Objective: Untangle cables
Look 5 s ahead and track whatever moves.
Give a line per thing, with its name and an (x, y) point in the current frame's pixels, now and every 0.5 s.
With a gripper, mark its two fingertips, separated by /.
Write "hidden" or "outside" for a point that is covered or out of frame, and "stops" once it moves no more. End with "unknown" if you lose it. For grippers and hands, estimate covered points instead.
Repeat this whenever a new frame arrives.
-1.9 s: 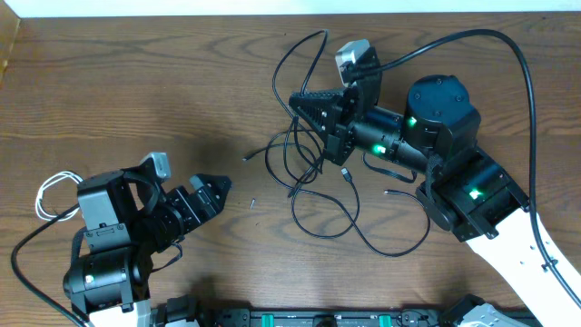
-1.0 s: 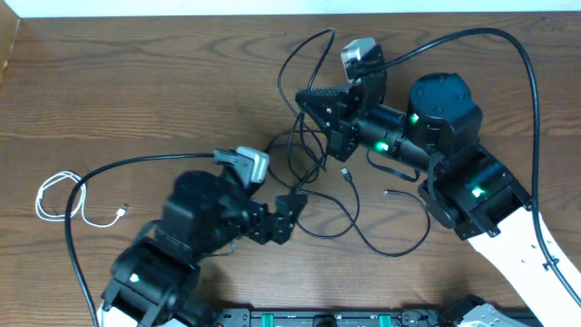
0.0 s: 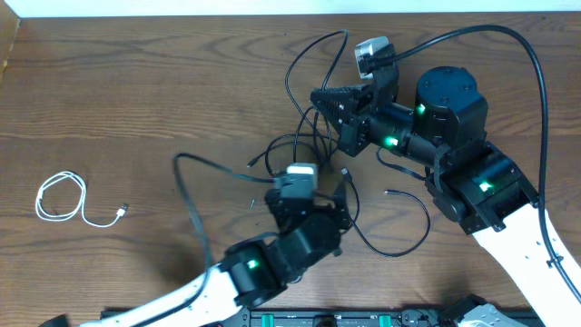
long black cable: (310, 139) (310, 140) (296, 157) (282, 173) (267, 188) (250, 202) (249, 202) (247, 200) (230, 192) (233, 195) (241, 200)
short black cable: (345, 196) (345, 196) (347, 202) (349, 208) (347, 214) (343, 220) (343, 220) (341, 220) (386, 199) (417, 199) (445, 203)
robot's left gripper: (298, 180)/(345, 183) (328, 172)/(347, 175) (332, 166)/(334, 167) (292, 155)/(294, 155) (241, 144)/(243, 143) (218, 141)/(220, 140) (215, 140)/(217, 139) (219, 142)/(221, 141) (146, 155)/(147, 154) (154, 148)/(156, 147) (157, 147)/(159, 146)
robot's right gripper: (314, 97)/(314, 97) (315, 103)/(315, 103) (319, 107)/(319, 107) (326, 131)/(372, 121) (316, 170)/(360, 164) (276, 183)/(309, 181) (263, 187)/(284, 187) (268, 202)/(268, 202) (367, 168)/(367, 168) (423, 172)/(423, 172) (457, 183)/(460, 185)

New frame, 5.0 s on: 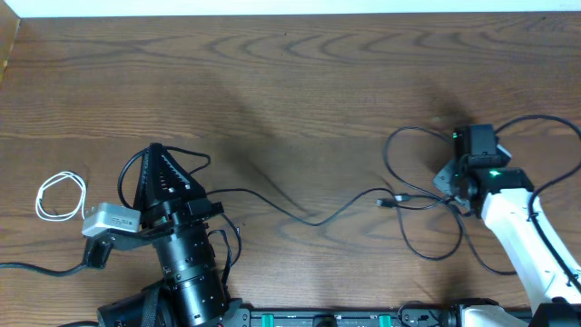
long black cable: (241, 200) (241, 205) (241, 205) (241, 205) (241, 183) (250, 153) (247, 159) (261, 141) (265, 154) (247, 185) (248, 181)
short black cable: (445, 203) (445, 207) (445, 207) (445, 207) (436, 211) (384, 202) (382, 204) (381, 205) (388, 200) (385, 204) (383, 206)
robot's left gripper: (157, 147)/(159, 146) (159, 147)/(160, 146) (160, 147)/(162, 146) (160, 147)/(162, 146) (160, 147)/(162, 146) (172, 145)/(174, 144) (175, 144)/(178, 143) stops
robot's right gripper: (457, 183)/(460, 185) (395, 178)/(428, 178) (364, 210)/(380, 190) (356, 218)/(372, 196) (346, 150)/(346, 150) (349, 58)/(349, 58) (327, 82)/(327, 82) (382, 64)/(382, 64) (420, 77)/(420, 77) (428, 135)/(428, 135) (315, 107)/(315, 107)

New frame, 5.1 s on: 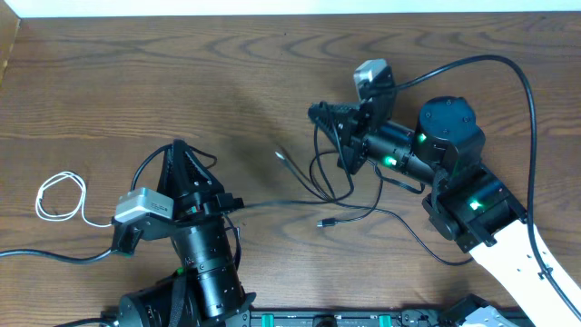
long black cable: (250, 178) (250, 189) (254, 184) (255, 156) (265, 159) (276, 177) (281, 182) (273, 172) (262, 158) (258, 158) (264, 178)
robot's left gripper: (179, 144)/(181, 143) (178, 146)/(180, 145) (233, 123)/(236, 123) (224, 44)/(227, 43) (253, 54)/(255, 54) (235, 120)/(236, 118) (237, 173)/(264, 152) (176, 159)/(204, 128) (139, 184)/(173, 154) stops
robot's right gripper: (310, 113)/(310, 113) (307, 136)/(307, 136) (301, 147)/(301, 147) (301, 148)/(301, 148) (315, 153)/(315, 153) (324, 152)/(324, 152) (322, 155)/(322, 155) (299, 154)/(299, 154) (269, 119)/(269, 119) (257, 81)/(257, 81) (258, 139)/(262, 138)

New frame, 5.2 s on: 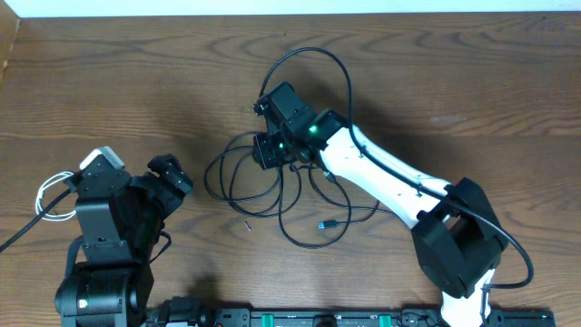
long black cable: (266, 186) (266, 186) (266, 186) (265, 186) (264, 185) (262, 179) (261, 162) (272, 135) (273, 138) stops
robot's right gripper: (255, 155)/(270, 152) (261, 174)/(303, 177) (262, 183)/(299, 200) (270, 181)/(293, 195) (277, 184)/(292, 191) (279, 178)/(279, 178) (278, 145)/(278, 145) (268, 109)/(268, 109) (240, 103)/(245, 102) (268, 144)/(313, 143) (268, 184)/(301, 197)

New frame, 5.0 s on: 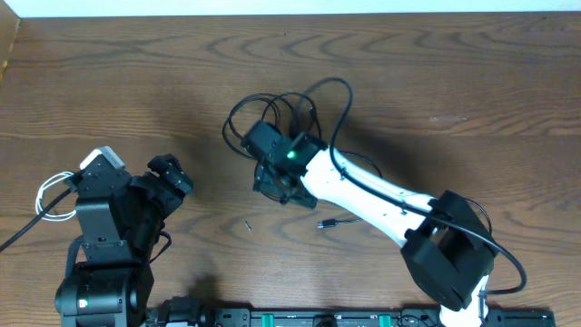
short black cable: (383, 206) (382, 206) (377, 203) (369, 199) (368, 198) (368, 198) (368, 198) (368, 198) (368, 198) (377, 198) (404, 193)
robot's right gripper: (268, 184)/(301, 197) (280, 187)/(306, 209) (284, 189)/(284, 189) (296, 177)/(296, 177) (264, 140)/(264, 140) (260, 146)/(264, 147) (274, 161)/(317, 159) (323, 184)/(365, 200) (345, 185)/(373, 213) (363, 206)/(368, 210) (395, 203)/(407, 214)

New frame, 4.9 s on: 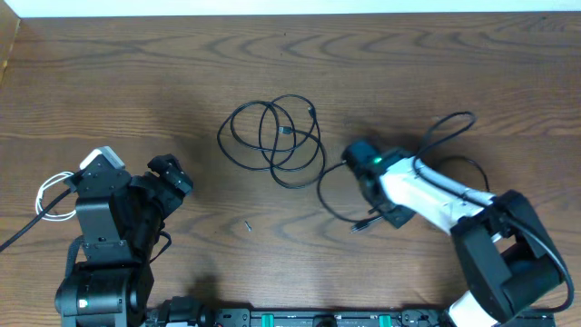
long black cable: (273, 140) (273, 140) (273, 140) (273, 140) (273, 140) (273, 140) (276, 141) (277, 143) (249, 125) (235, 113) (248, 118)
robot's left gripper: (139, 188)/(174, 158) (139, 188)/(174, 158) (155, 171)/(190, 145) (226, 155)/(259, 133) (253, 180)/(270, 148) (270, 177)/(284, 145) (273, 175)/(287, 145) (270, 176)/(270, 175) (233, 130)/(234, 129) (187, 120)/(188, 119) (228, 155)/(244, 140)
robot's right gripper: (395, 210)/(396, 211) (391, 174)/(425, 201) (411, 170)/(454, 201) (418, 176)/(461, 208) (412, 182)/(456, 213) (408, 185)/(452, 215) (407, 185)/(451, 214) (407, 185)/(451, 214) (406, 185)/(451, 214) (403, 178)/(447, 207) (405, 185)/(449, 214)

